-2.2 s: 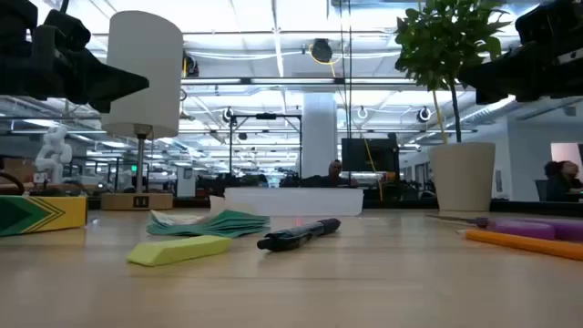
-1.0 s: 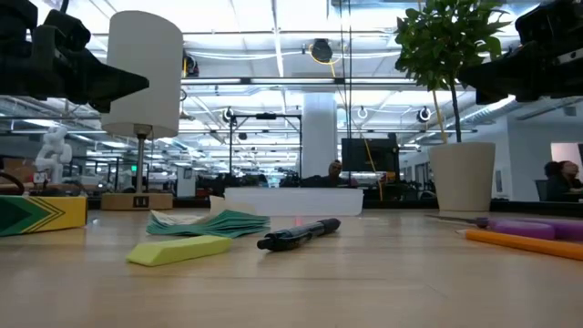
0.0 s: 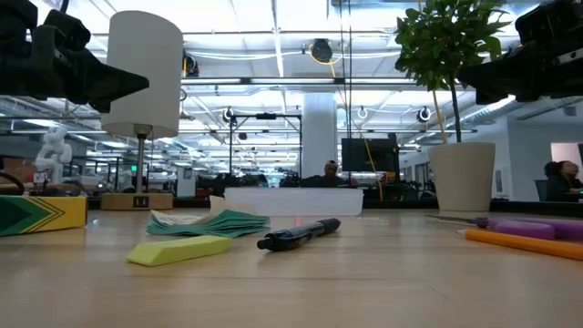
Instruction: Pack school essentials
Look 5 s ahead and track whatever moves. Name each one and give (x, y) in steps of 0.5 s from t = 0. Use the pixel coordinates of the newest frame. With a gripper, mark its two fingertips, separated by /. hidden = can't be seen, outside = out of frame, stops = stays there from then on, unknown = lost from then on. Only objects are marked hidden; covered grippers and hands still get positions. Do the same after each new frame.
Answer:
robot's left gripper: (146, 84)/(145, 83) (146, 84)/(145, 83) (146, 84)/(145, 83) (146, 85)/(145, 83) (146, 84)/(145, 83) (146, 84)/(145, 83) (147, 80)/(146, 79) (145, 53)/(144, 51) (150, 15)/(149, 12) (174, 9)/(173, 6) (185, 28)/(184, 25)
robot's right gripper: (460, 100)/(460, 100) (460, 100)/(460, 100) (460, 99)/(460, 99) (460, 100)/(460, 100) (460, 100)/(460, 100) (460, 100)/(460, 100) (460, 99)/(460, 99) (460, 99)/(460, 99) (459, 99)/(459, 99) (458, 75)/(458, 75) (446, 33)/(446, 33)

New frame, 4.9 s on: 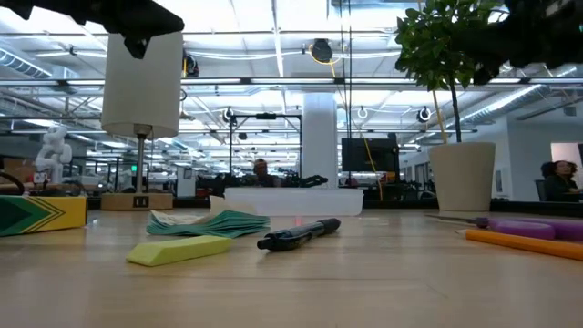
robot's left gripper: (184, 26)/(183, 23) (180, 31)/(178, 28) (176, 34)/(174, 33) (152, 31)/(152, 30) (138, 48)/(138, 48) (126, 71)/(126, 68) (185, 106)/(184, 99) (278, 150)/(282, 143) (306, 186)/(319, 184) (272, 214)/(288, 217) (292, 208)/(311, 207)
robot's right gripper: (451, 44)/(451, 44) (417, 24)/(417, 24) (403, 39)/(403, 39) (401, 30)/(401, 30) (402, 34)/(402, 34) (402, 37)/(402, 37) (403, 38)/(403, 38) (403, 39)/(403, 39) (404, 44)/(404, 44) stops

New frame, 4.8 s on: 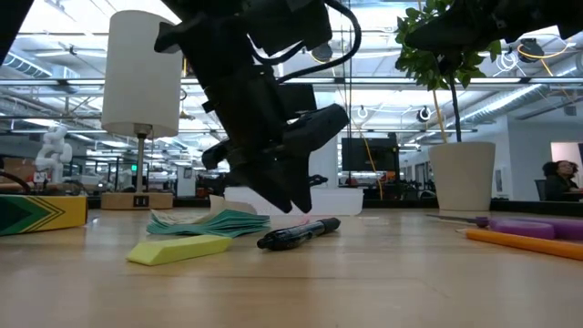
pink pen: (300, 223) (301, 223) (303, 223) (305, 215) (308, 197) (307, 169) (297, 126) (293, 109) (291, 110) (292, 110) (296, 107)
stack of green paper notes: (209, 223) (195, 222) (181, 221) (172, 220) stops
robot's left gripper: (288, 209)/(306, 209) (298, 223)/(317, 223) (310, 227)/(316, 228) (322, 224)/(325, 224) (328, 199)/(330, 199) (332, 160)/(335, 159) (318, 109)/(319, 109) (306, 106)/(307, 107) (304, 112)/(304, 112) (304, 111)/(305, 112) (310, 106)/(310, 106)
robot's right gripper: (405, 48)/(405, 48) (406, 49)/(406, 49) (406, 51)/(406, 51) (407, 52)/(407, 52) (408, 56)/(408, 56) (411, 70)/(411, 70) (416, 71)/(410, 80) (414, 80)/(406, 89) (363, 84)/(362, 89) (346, 94)/(345, 97) (341, 110)/(340, 110)

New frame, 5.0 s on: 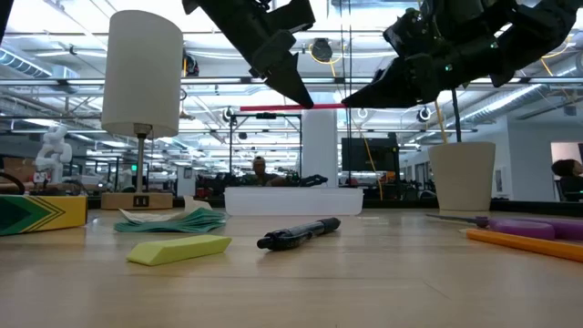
pink pen: (296, 107) (298, 106) (299, 108) (300, 110) (302, 115) (305, 132) (298, 147) (291, 163) (294, 174) (296, 178) hidden
robot's left gripper: (310, 106)/(310, 106) (312, 105)/(313, 105) (314, 103)/(314, 104) (313, 103)/(314, 104) (294, 93)/(300, 92) (262, 94)/(268, 94) (258, 96)/(263, 96) (268, 87)/(273, 85) (273, 82)/(277, 79) (273, 82)/(277, 79) (277, 76)/(282, 72)
robot's right gripper: (341, 110)/(340, 110) (339, 105)/(338, 105) (338, 104)/(338, 104) (338, 105)/(338, 105) (339, 113)/(339, 113) (337, 130)/(337, 130) (321, 150)/(321, 150) (323, 156)/(323, 156) (322, 167)/(322, 167) (324, 171)/(324, 171) (320, 179)/(320, 179)

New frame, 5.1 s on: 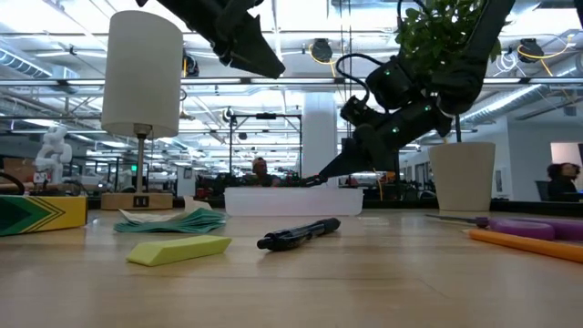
orange pencil: (530, 244) (530, 244) (530, 244) (530, 244) (530, 244) (530, 244) (530, 244) (530, 246) (538, 263) (469, 220) (429, 126)
robot's left gripper: (278, 76)/(283, 72) (279, 75)/(283, 71) (285, 86)/(288, 79) (295, 126)/(292, 122) (298, 136)/(292, 133) (294, 130)/(286, 127) (295, 134)/(291, 128) (299, 137)/(298, 132) (302, 136)/(301, 133) (290, 141)/(287, 141) (245, 157)/(239, 165)
robot's right gripper: (317, 180)/(317, 181) (316, 166)/(318, 168) (383, 115)/(378, 126) (445, 126)/(428, 142) (487, 181)/(445, 197) (526, 219)/(461, 222) (565, 231)/(483, 224) (554, 280)/(479, 268) (514, 280)/(508, 279) (468, 241)/(463, 241) (464, 140)/(460, 141)

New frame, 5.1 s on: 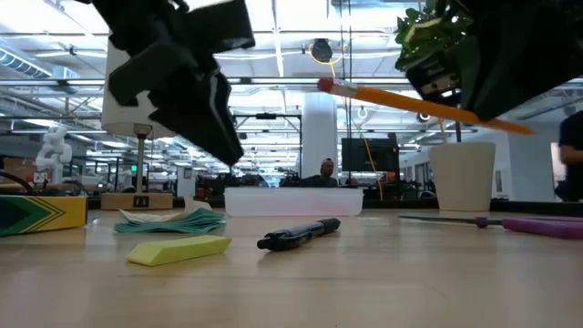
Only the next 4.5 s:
orange pencil: (425, 107) (411, 90) (383, 73) (347, 89) (311, 108) (301, 161) (300, 181) (300, 183) hidden hidden
robot's left gripper: (241, 156)/(235, 164) (237, 116)/(232, 118) (222, 144)/(218, 150) (240, 135)/(235, 137) (248, 128)/(243, 128) (253, 123)/(248, 122) (253, 122)/(248, 121) (257, 118)/(252, 116) (257, 118)/(252, 116) (250, 118)/(244, 113)
robot's right gripper: (465, 128)/(462, 129) (436, 104)/(434, 105) (396, 82)/(395, 84) (356, 83)/(356, 83) (318, 102)/(319, 102) (307, 169)/(307, 170) (306, 184)/(306, 184) (306, 189)/(306, 189) (305, 190)/(308, 191) (337, 151)/(340, 156)

